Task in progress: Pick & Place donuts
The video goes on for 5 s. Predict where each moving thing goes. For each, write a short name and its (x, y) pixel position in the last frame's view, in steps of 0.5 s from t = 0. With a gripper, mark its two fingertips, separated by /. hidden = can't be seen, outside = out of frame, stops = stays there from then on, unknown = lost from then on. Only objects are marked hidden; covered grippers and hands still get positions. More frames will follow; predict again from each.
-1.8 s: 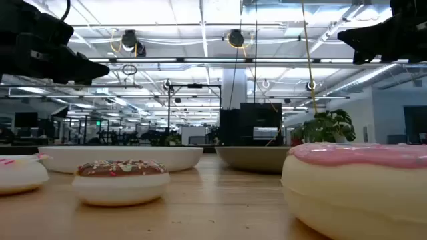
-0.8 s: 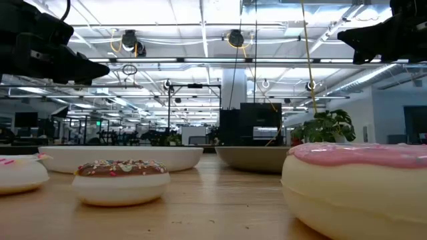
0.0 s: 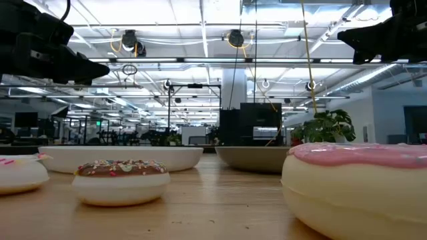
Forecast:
robot's left gripper: (110, 70)/(108, 69) (110, 70)/(108, 69) (110, 70)/(108, 69) (110, 70)/(108, 69) (110, 70)/(108, 69) (110, 70)/(108, 69) (110, 70)/(108, 69) (110, 70)/(108, 69) (110, 70)/(108, 69) (110, 70)/(108, 69) (111, 57)/(109, 54)

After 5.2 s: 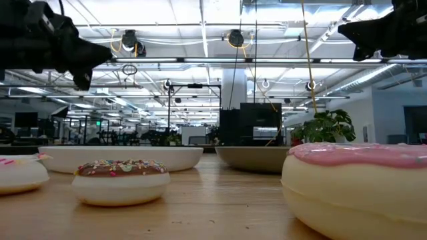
robot's left gripper: (113, 53)/(111, 50) (122, 9)/(121, 5) (59, 36)/(55, 33) outside outside outside outside outside outside outside outside

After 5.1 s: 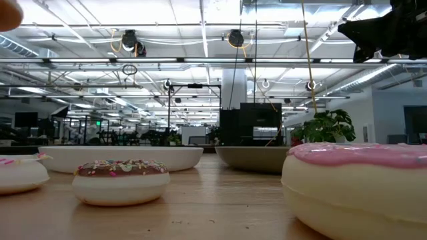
red-frosted donut: (5, 13) (61, 15) (118, 35) (152, 64) (156, 127) (164, 143) (162, 152) stops
robot's left gripper: outside (50, 16)/(48, 14) (116, 43)/(114, 42) (156, 65)/(156, 64) (152, 138)/(151, 138) (162, 148)/(161, 149) (159, 152)/(149, 160) (159, 126)/(142, 135) (161, 34)/(148, 25) outside (57, 7)/(56, 7)

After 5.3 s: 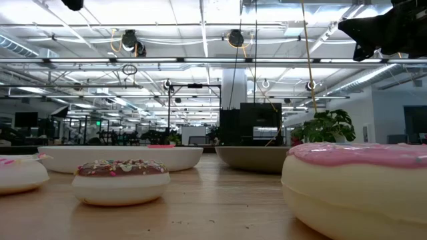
white-frosted sprinkled donut: (13, 174) (13, 174) (13, 174) (13, 174) (13, 174) (13, 174) (13, 174) (14, 175) (15, 176) (10, 126) hidden
robot's left gripper: (74, 12)/(70, 9) (84, 13)/(80, 10) (112, 6)/(107, 1) (53, 47)/(38, 42) (32, 84)/outside outside (5, 151)/outside (12, 157)/outside (3, 196)/outside outside outside

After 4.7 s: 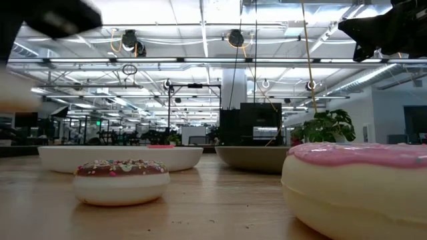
white-frosted sprinkled donut: (8, 92) hidden hidden hidden (128, 106) (126, 149) (126, 150) stops
robot's left gripper: outside outside outside outside (127, 124)/(127, 124) (122, 156)/(121, 156) (123, 151)/(112, 158) (127, 94)/(116, 92) (121, 30)/(119, 28) (155, 2)/(153, 0) (148, 53)/(142, 49)

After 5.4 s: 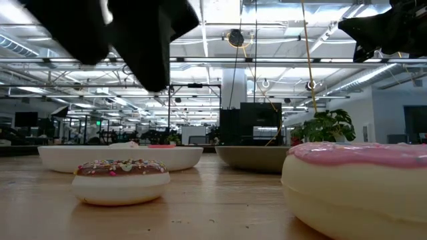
chocolate sprinkled donut: (121, 183) (119, 182) (123, 145) (129, 100) (132, 73) hidden (87, 86) (89, 141) (89, 156) stops
robot's left gripper: (164, 84)/(103, 57) (121, 162)/(45, 173) (133, 194)/(66, 221) (96, 221)/(69, 232) outside (87, 14)/(86, 13) (104, 86)/(103, 86) (95, 156)/(93, 156) (94, 159)/(86, 160) (109, 135)/(97, 134) (140, 15)/(139, 14)

